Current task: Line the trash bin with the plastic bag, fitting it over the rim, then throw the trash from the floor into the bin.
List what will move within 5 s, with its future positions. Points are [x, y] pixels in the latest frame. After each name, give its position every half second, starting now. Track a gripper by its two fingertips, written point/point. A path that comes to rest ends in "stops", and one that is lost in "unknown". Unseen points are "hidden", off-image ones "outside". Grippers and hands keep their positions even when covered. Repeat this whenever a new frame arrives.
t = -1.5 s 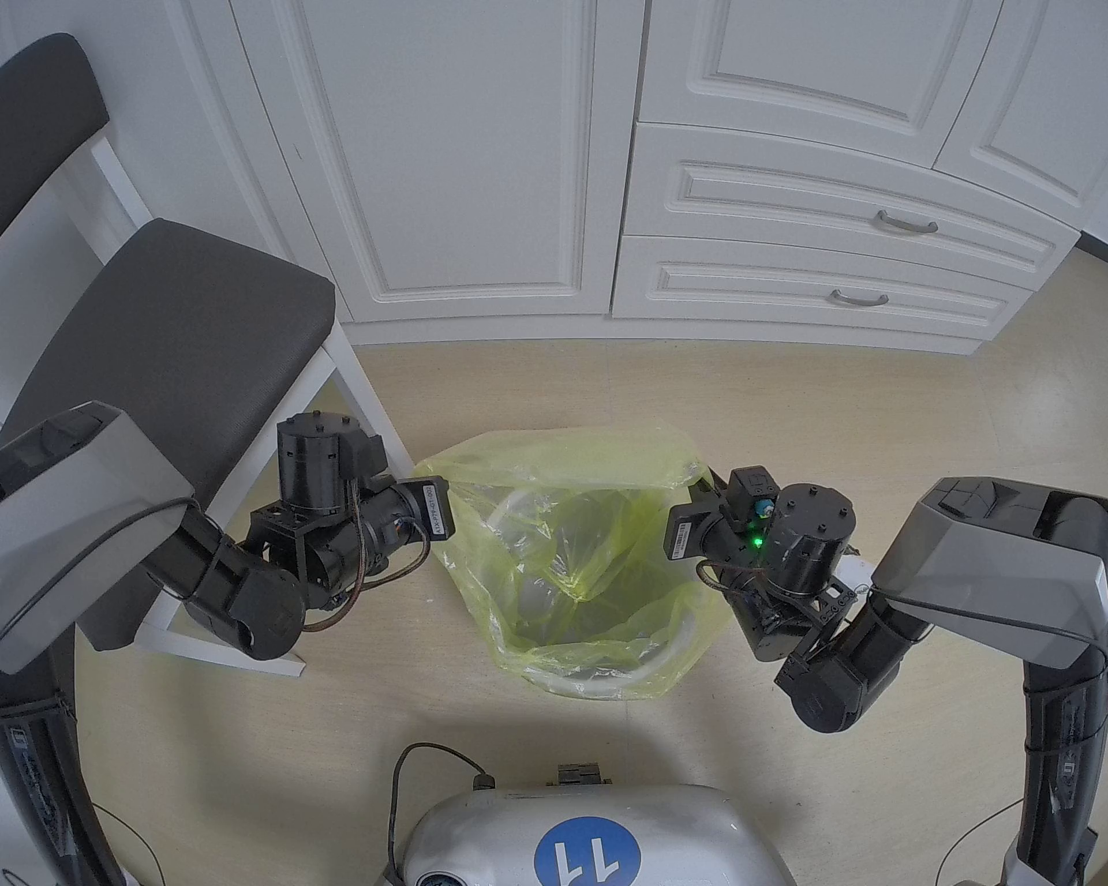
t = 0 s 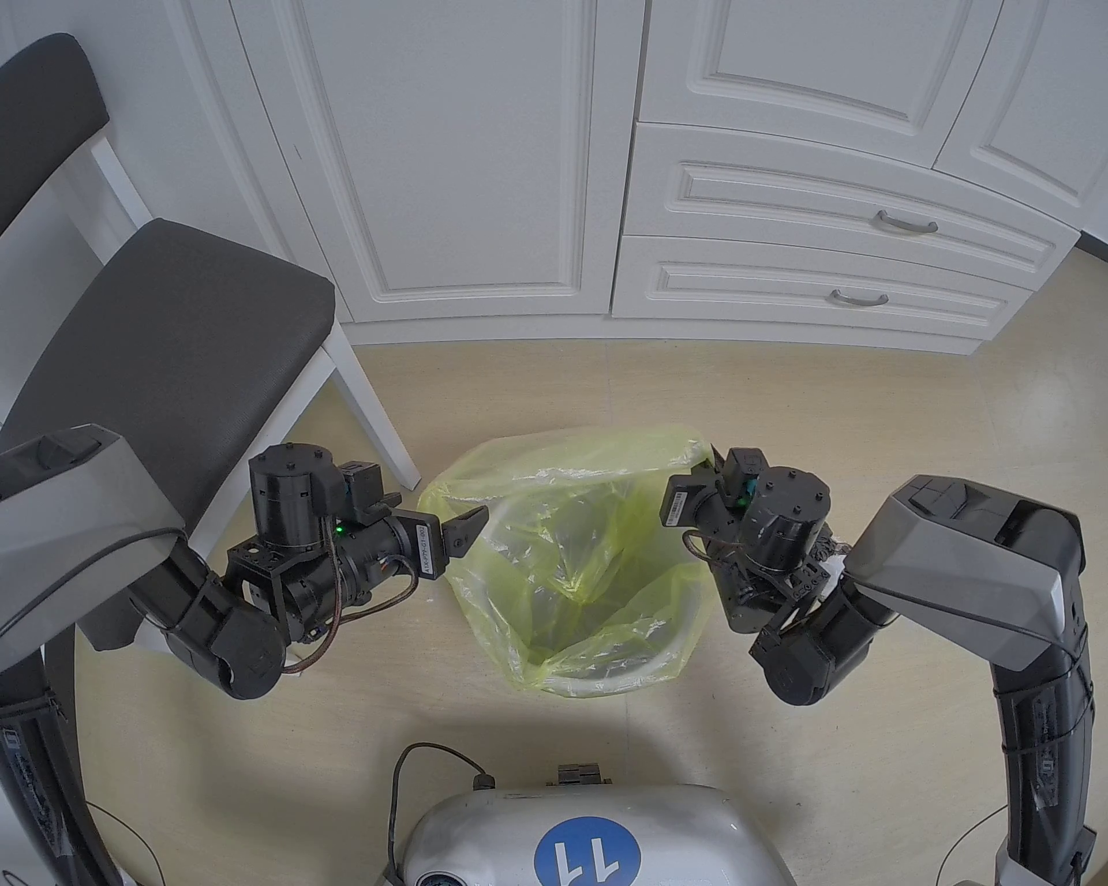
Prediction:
yellow plastic bag: [576, 556] [583, 561] [583, 562] [583, 563] [582, 566] [578, 571] [574, 577] stops
grey chair with white frame: [159, 377] [159, 377] [159, 377] [159, 377] [159, 377] [159, 377] [159, 377] [156, 379] [150, 382] [143, 386] [138, 388]
robot's left gripper: [400, 500]/[483, 512] [401, 495]/[483, 505] [393, 466]/[473, 457] [401, 461]/[475, 440] [397, 498]/[470, 480] [378, 519]/[450, 503] [363, 513]/[438, 502] [360, 510]/[437, 501] [344, 518]/[416, 518] [322, 518]/[376, 520] [368, 549]/[427, 548]
robot's right gripper: [695, 449]/[701, 449] [671, 509]/[759, 492] [712, 492]/[793, 481] [699, 484]/[776, 483] [705, 522]/[780, 518] [710, 537]/[784, 528] [724, 548]/[801, 528] [696, 602]/[769, 577] [698, 630]/[768, 605] [701, 603]/[776, 590] [705, 594]/[780, 583]

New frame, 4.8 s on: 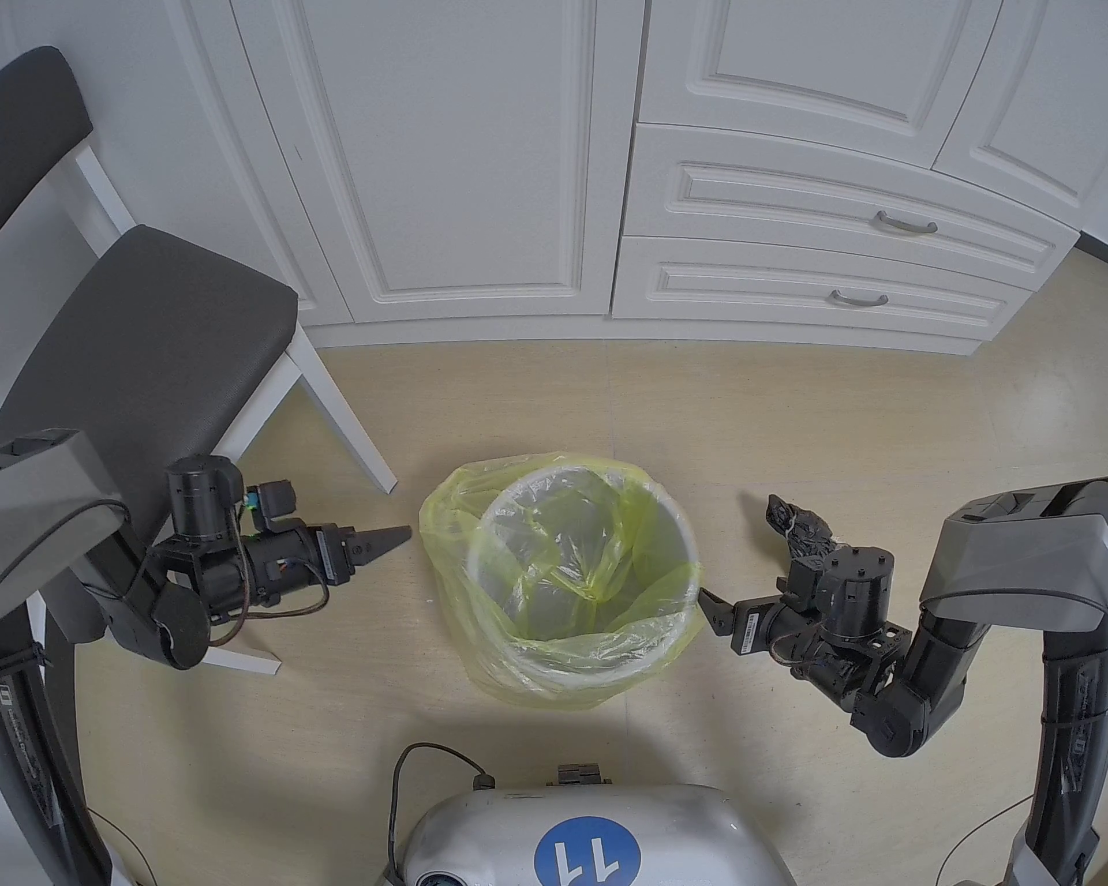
robot's left gripper: [353, 533]/[407, 531] [377, 546]/[440, 538] [394, 579]/[456, 568] [389, 578]/[454, 565] [402, 567]/[465, 547] [397, 572]/[465, 556] [394, 569]/[462, 554] [365, 544]/[437, 535] [351, 518]/[426, 510] [413, 543]/[490, 545] [431, 559]/[512, 564]
robot's right gripper: [703, 597]/[778, 586] [708, 593]/[782, 582] [710, 601]/[784, 589] [707, 602]/[781, 589] [701, 612]/[774, 601] [662, 624]/[730, 618] [671, 606]/[737, 603] [710, 586]/[780, 571] [710, 540]/[786, 525] [661, 556]/[743, 541] [652, 546]/[734, 538]

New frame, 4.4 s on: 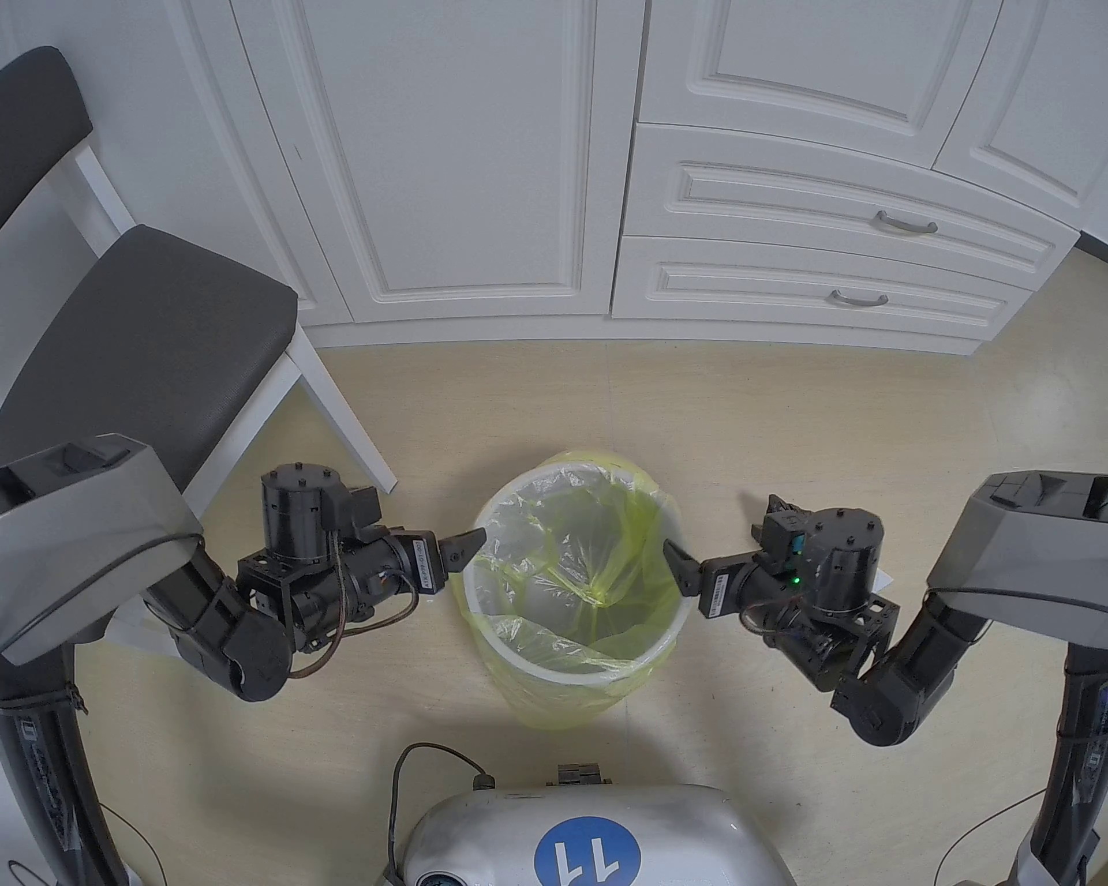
crumpled black wrapper with white label: [822, 554] [822, 554] [822, 554] [822, 554] [822, 554] [825, 555] [832, 571] [833, 576] [826, 516] [703, 395] [608, 462]
robot's left gripper: [403, 533]/[480, 533] [427, 556]/[508, 560] [436, 557]/[517, 559] [438, 552]/[520, 554] [428, 522]/[514, 522] [420, 501]/[509, 499] [415, 494]/[504, 490] [406, 481]/[496, 477] [399, 473]/[491, 472] [360, 436]/[462, 449] [309, 405]/[414, 418]
robot's right gripper: [671, 547]/[753, 533] [650, 551]/[731, 542] [668, 518]/[749, 515] [730, 501]/[807, 499] [784, 511]/[850, 514] [797, 550]/[856, 555] [800, 571]/[854, 581] [828, 577]/[832, 578] [825, 514]/[829, 515] [703, 395]/[709, 396] [608, 462]/[614, 464]

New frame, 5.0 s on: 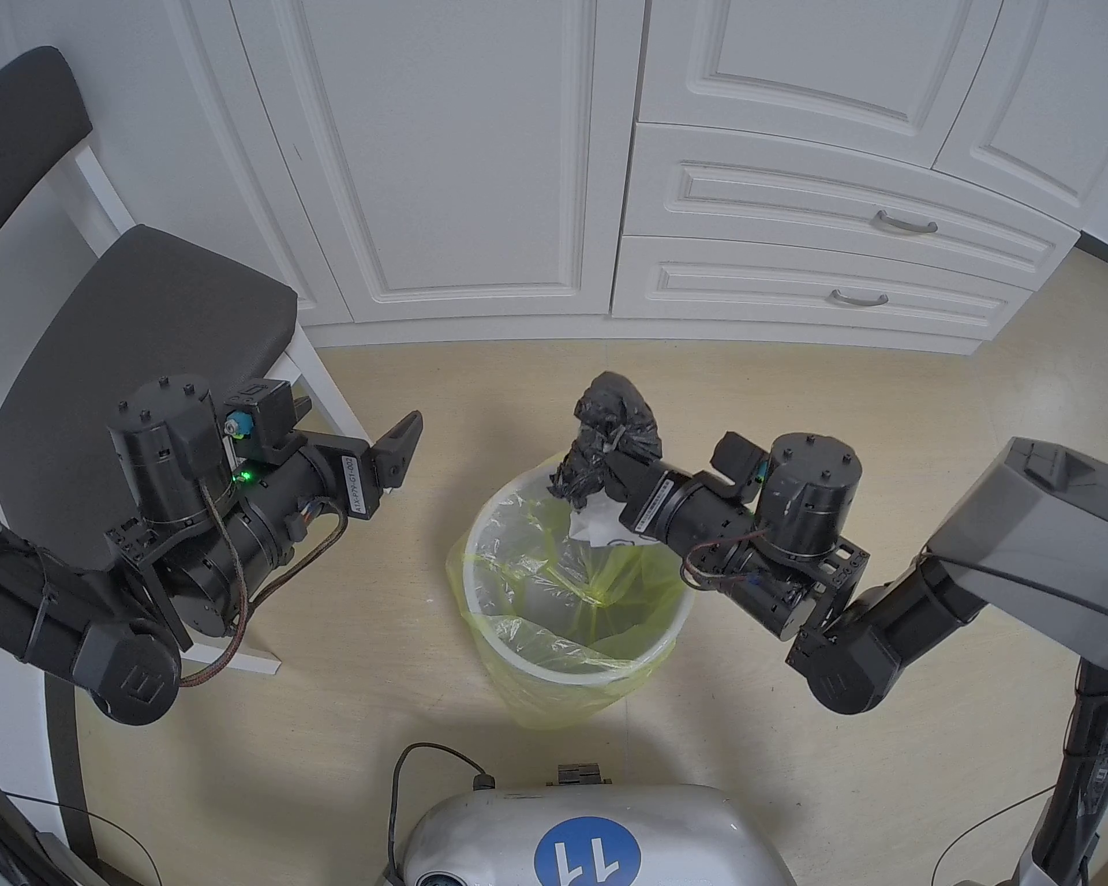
crumpled black wrapper with white label: [608, 462] [589, 524] [579, 546] [574, 549] stops
robot's left gripper: [309, 405]/[414, 418] [304, 400]/[409, 414] [305, 402]/[410, 416] [300, 398]/[406, 413] [299, 397]/[405, 412] [312, 403]/[422, 421] [260, 321]/[384, 344] [154, 243]/[283, 247] [120, 189]/[247, 186] [115, 240]/[218, 235] [129, 308]/[222, 302]
robot's right gripper: [608, 462]/[614, 464] [579, 531]/[584, 533] [559, 544]/[601, 558] [553, 537]/[612, 557] [570, 482]/[631, 503] [638, 447]/[714, 444] [749, 422]/[839, 409] [861, 330]/[953, 331] [857, 356]/[950, 352] [868, 364]/[954, 362] [872, 449]/[951, 434]

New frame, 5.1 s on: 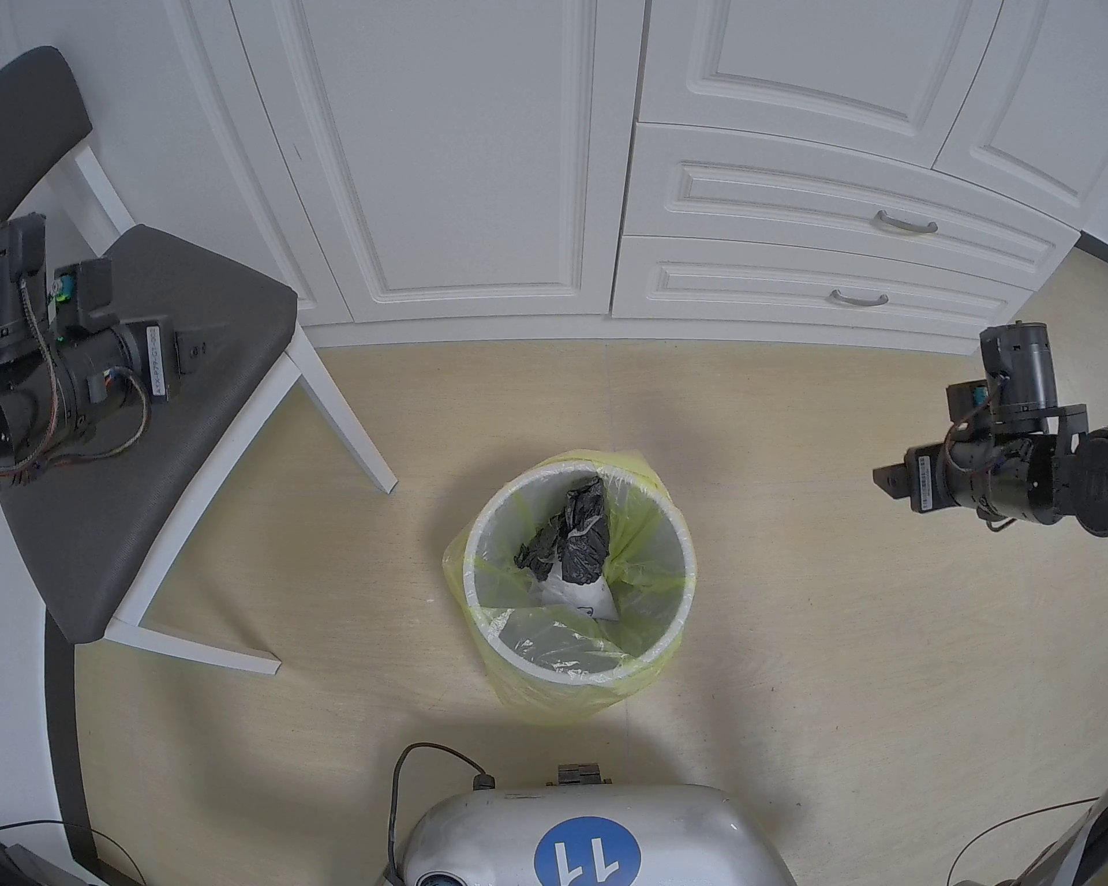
robot's left gripper: [131, 341]/[222, 333] [88, 374]/[172, 356] [14, 345]/[86, 314] outside outside outside outside outside outside outside [9, 721]/[84, 749]
robot's right gripper: [880, 478]/[957, 461] [969, 408]/[1039, 417] [1101, 297]/outside outside outside outside outside outside outside outside outside

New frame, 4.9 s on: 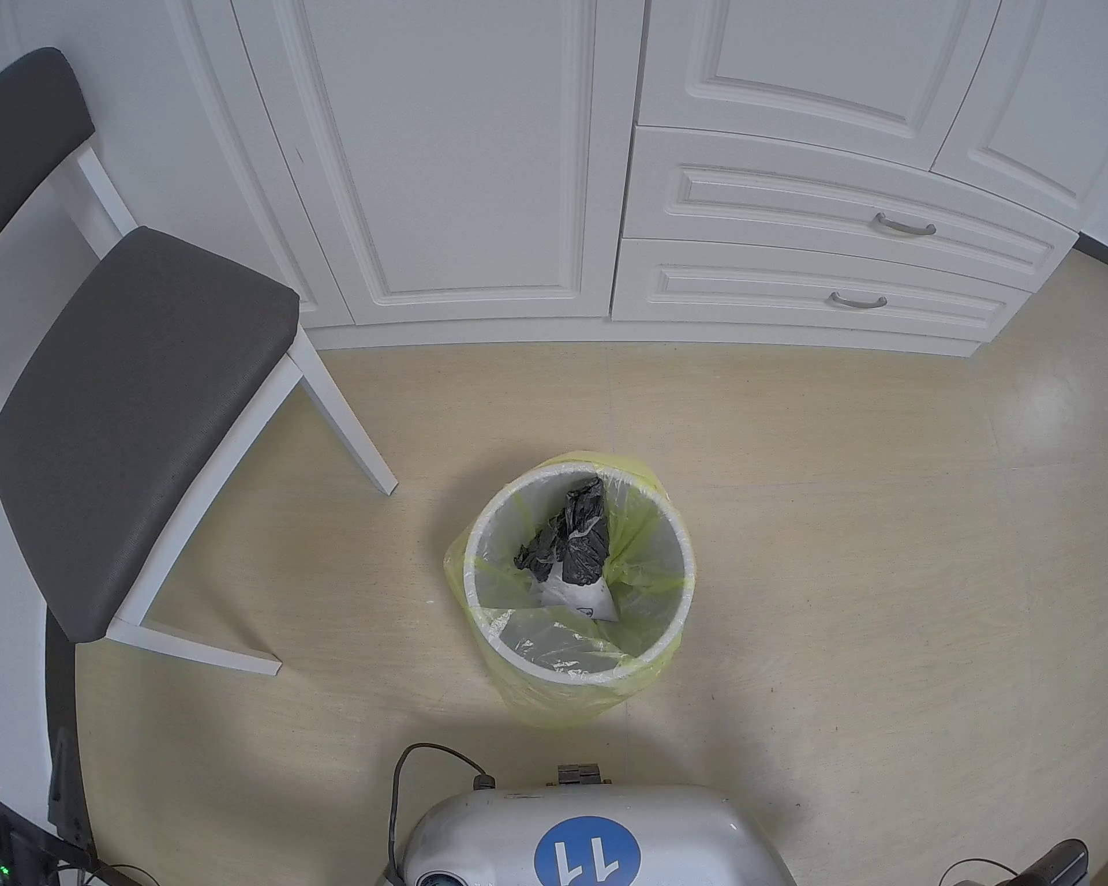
robot's left gripper: outside/[64, 732] [18, 730]/[92, 756] [25, 731]/[103, 764] [28, 734]/[105, 766] [27, 733]/[106, 766] [32, 730]/[115, 774] [24, 729]/[107, 767] [19, 732]/[95, 759] [57, 750]/[139, 795] [55, 747]/[136, 792] [53, 746]/[133, 789]
robot's right gripper: outside outside outside [1097, 690]/outside [1046, 738]/[1107, 698] [1027, 758]/[1089, 718] stops

